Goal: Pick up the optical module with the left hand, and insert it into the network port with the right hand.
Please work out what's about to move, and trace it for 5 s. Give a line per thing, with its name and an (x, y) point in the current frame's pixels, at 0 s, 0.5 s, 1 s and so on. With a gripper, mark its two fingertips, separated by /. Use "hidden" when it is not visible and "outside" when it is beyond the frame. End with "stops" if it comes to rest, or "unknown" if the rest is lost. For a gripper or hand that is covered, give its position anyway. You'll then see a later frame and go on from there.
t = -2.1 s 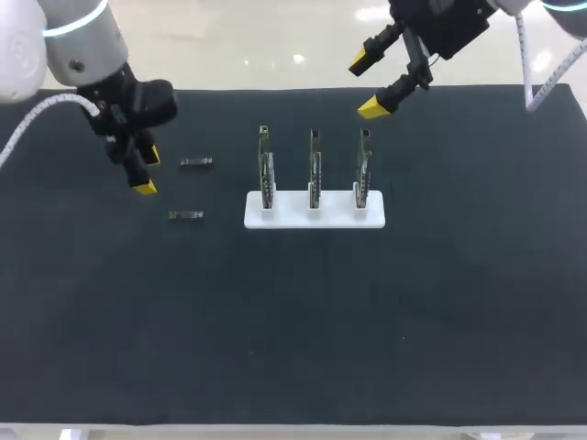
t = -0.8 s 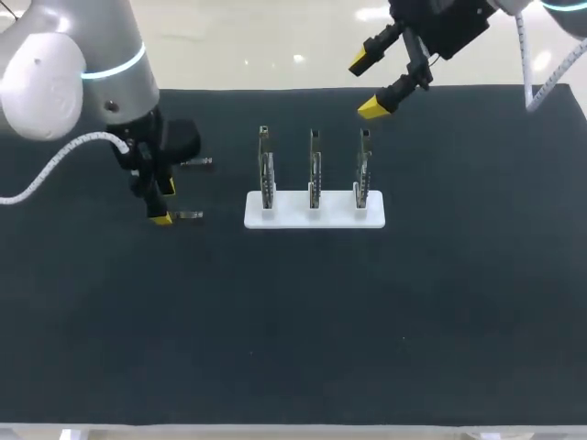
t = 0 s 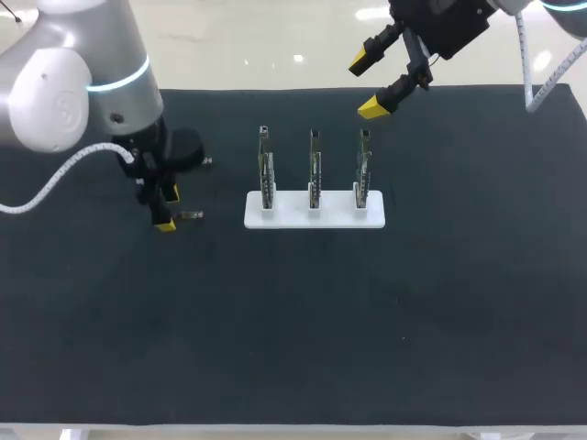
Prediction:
small metal optical module: (185, 215) (185, 215) (188, 210) (179, 172) (163, 116) (147, 79) (144, 73) (166, 60) (222, 61) (267, 73) (290, 80)
robot's left gripper: (173, 196)/(168, 233) (173, 205)/(170, 228) (176, 209)/(174, 224) (166, 174)/(163, 189) (155, 115)/(149, 132) (144, 80)/(136, 98) (143, 82)/(135, 100) (174, 66)/(168, 87) (229, 66)/(226, 85) (273, 81)/(271, 100) (301, 90)/(298, 109)

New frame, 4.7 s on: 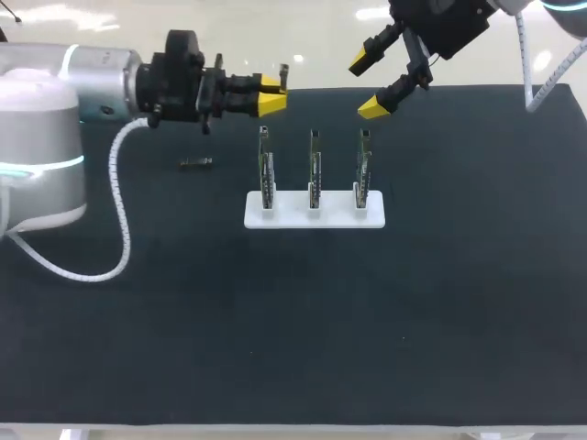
small metal optical module: (283, 79) (295, 81) (299, 82) (299, 82) (299, 82) (299, 82) (299, 82) (299, 82) (298, 82) (297, 87) (296, 90)
robot's left gripper: (287, 86)/(285, 104) (302, 90)/(299, 108) (302, 89)/(300, 107) (302, 89)/(300, 107) (302, 89)/(300, 107) (302, 89)/(300, 107) (302, 89)/(300, 107) (302, 89)/(300, 107) (302, 89)/(300, 107) (303, 78)/(298, 119) (282, 85)/(272, 128)
robot's right gripper: (363, 114)/(355, 74) (363, 114)/(355, 74) (362, 112)/(354, 73) (329, 99)/(333, 63) (301, 102)/(310, 60) (300, 103)/(309, 60) (298, 95)/(305, 56) (298, 82)/(300, 68) (297, 77)/(298, 71) stops

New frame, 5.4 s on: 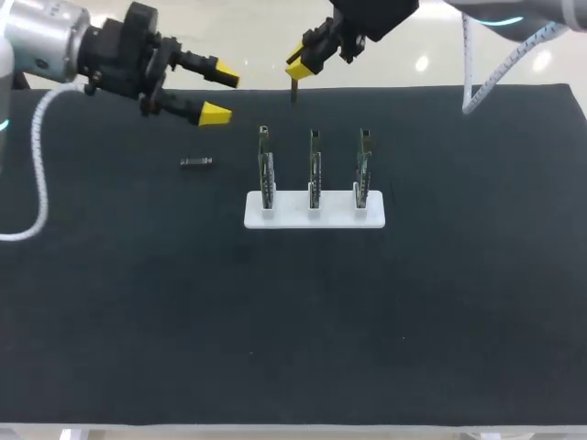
small metal optical module: (294, 88) (292, 87) (292, 88) (301, 99) (306, 107) (309, 113) (313, 119) stops
robot's left gripper: (240, 77)/(228, 120) (208, 74)/(198, 118) (201, 75)/(186, 116) stops
robot's right gripper: (293, 74)/(293, 67) (290, 71)/(290, 65) (290, 71)/(290, 65) (298, 86)/(298, 81) (306, 98)/(306, 92) (312, 104)/(311, 99) stops

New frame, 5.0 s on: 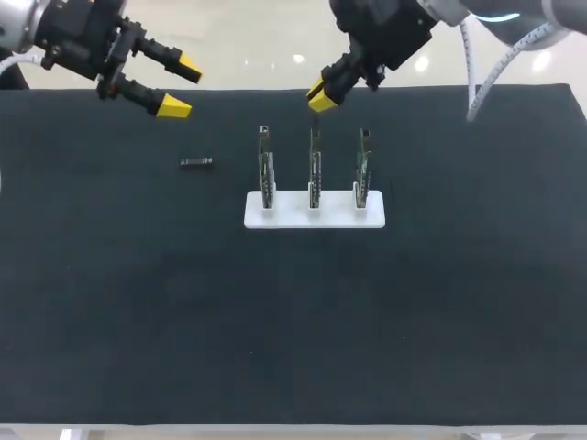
small metal optical module: (315, 121) (315, 121) (315, 121) (315, 120) (315, 120) (315, 121) (315, 122) (315, 124) (316, 127) (316, 133) (316, 138)

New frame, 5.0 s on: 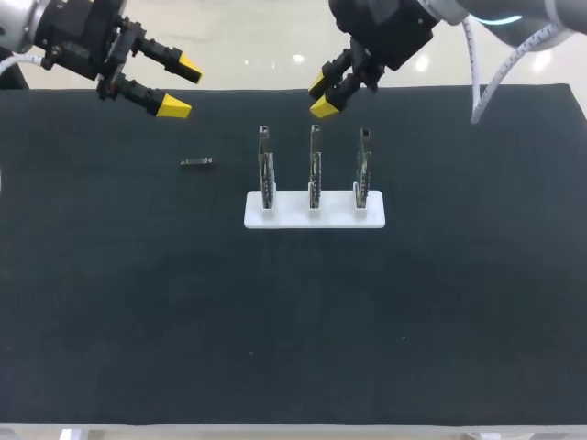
robot's right gripper: (316, 113)/(314, 96) (315, 117)/(315, 116) (316, 125)/(316, 125) (316, 127)/(316, 126) (316, 128)/(316, 128) (316, 129)/(316, 129) (319, 111)/(319, 111) (352, 97)/(352, 96) (424, 96)/(424, 95) (465, 94)/(465, 94) (472, 102)/(466, 87)

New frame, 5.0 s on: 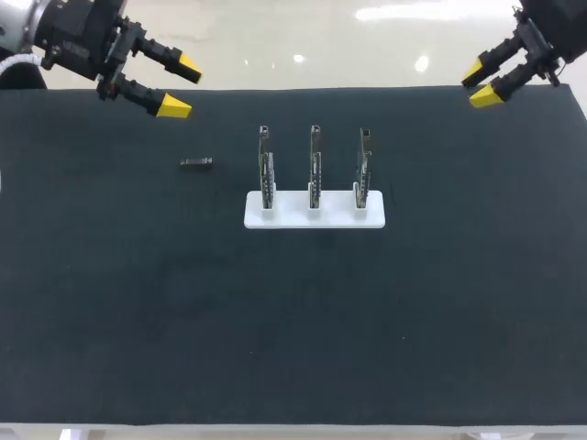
robot's left gripper: (201, 74)/(187, 115) (201, 74)/(187, 115) (168, 90)/(159, 124) (160, 105)/(158, 138) (162, 121)/(159, 153) (162, 120)/(158, 149) (174, 128)/(171, 159) (185, 136)/(182, 167) (185, 141)/(182, 172) (186, 144)/(184, 175) (187, 146)/(185, 177)
robot's right gripper: (472, 102)/(466, 87) (477, 114)/(461, 75) stops

